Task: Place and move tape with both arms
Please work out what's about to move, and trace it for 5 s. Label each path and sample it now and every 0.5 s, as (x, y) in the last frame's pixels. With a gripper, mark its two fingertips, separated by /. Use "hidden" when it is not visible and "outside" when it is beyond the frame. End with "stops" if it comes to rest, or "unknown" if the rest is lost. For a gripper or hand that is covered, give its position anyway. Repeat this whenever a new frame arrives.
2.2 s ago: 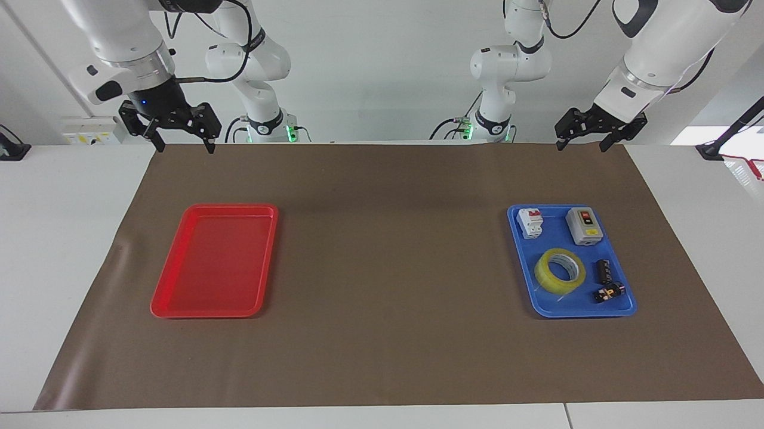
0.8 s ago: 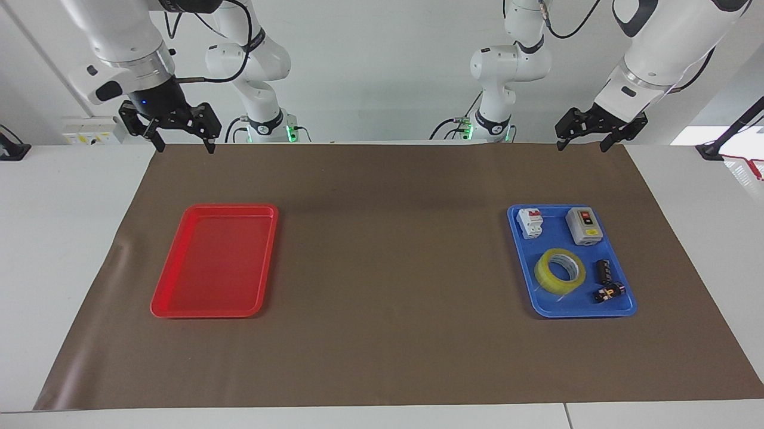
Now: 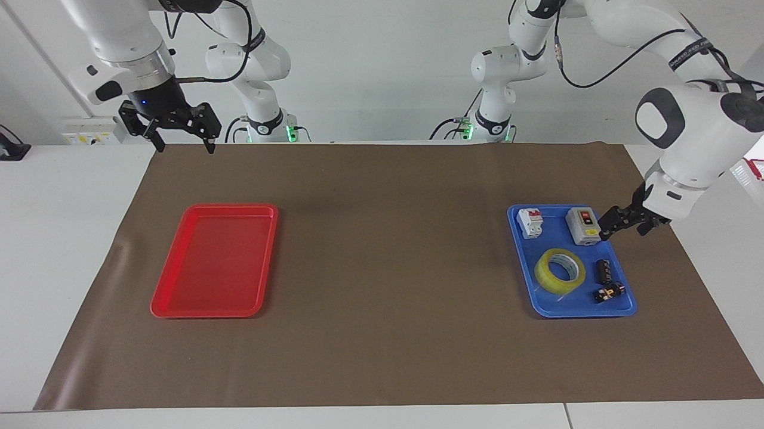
yellow tape roll: (560, 271) (560, 271) (560, 271) (562, 267) (537, 258) (437, 251) (386, 264) stops
robot's left gripper: (607, 238)/(643, 233) (575, 262)/(606, 257) (568, 271)/(592, 267) (573, 272)/(580, 270) (565, 257)/(572, 255) (438, 240)/(446, 238) (400, 263)/(406, 261) (392, 264)/(408, 258) (447, 259)/(477, 244) (558, 196)/(594, 187) (583, 156)/(621, 153)
robot's right gripper: (163, 148)/(210, 149) (163, 148)/(210, 149) (163, 148)/(210, 149) (163, 148)/(210, 149) (163, 148)/(210, 149) (163, 148)/(210, 149) (164, 148)/(211, 149) (165, 148)/(211, 149) (166, 148)/(212, 149) (222, 168)/(267, 164) (338, 225)/(374, 223)

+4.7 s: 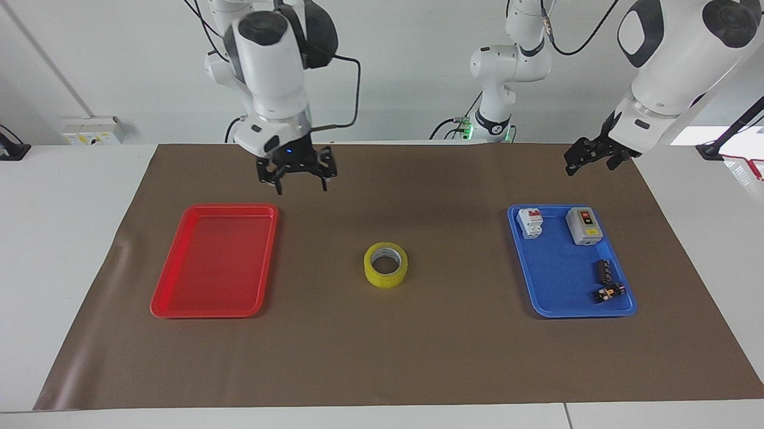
yellow tape roll: (386, 265) (386, 265) (386, 265) (386, 265) (384, 263) (377, 261) (277, 252) (221, 248) stops
robot's left gripper: (574, 170)/(612, 165) (579, 156)/(617, 154) (579, 154)/(618, 152) (575, 152)/(614, 151) (570, 151)/(610, 150) (574, 152)/(614, 152) (574, 151)/(615, 150) stops
robot's right gripper: (283, 192)/(324, 189) (350, 247)/(385, 246) (352, 265)/(386, 263) (353, 270)/(383, 266) (363, 272)/(372, 270) (355, 269)/(363, 268) (246, 254)/(255, 254) (196, 256)/(205, 255) (199, 257)/(208, 256) (204, 257)/(212, 257) (198, 257)/(219, 255)

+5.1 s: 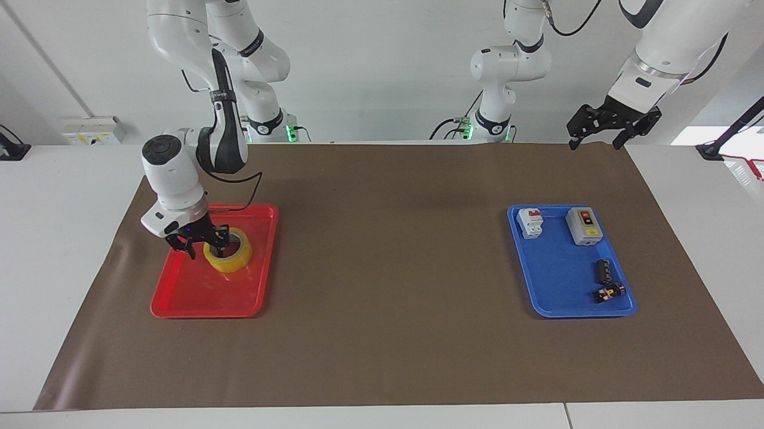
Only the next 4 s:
robot's right gripper: (194, 258)/(219, 256) (177, 227)/(219, 230) (149, 157)/(197, 164) (163, 146)/(210, 151) (178, 144)/(224, 148) (178, 144)/(223, 147) (176, 140)/(222, 143) stops

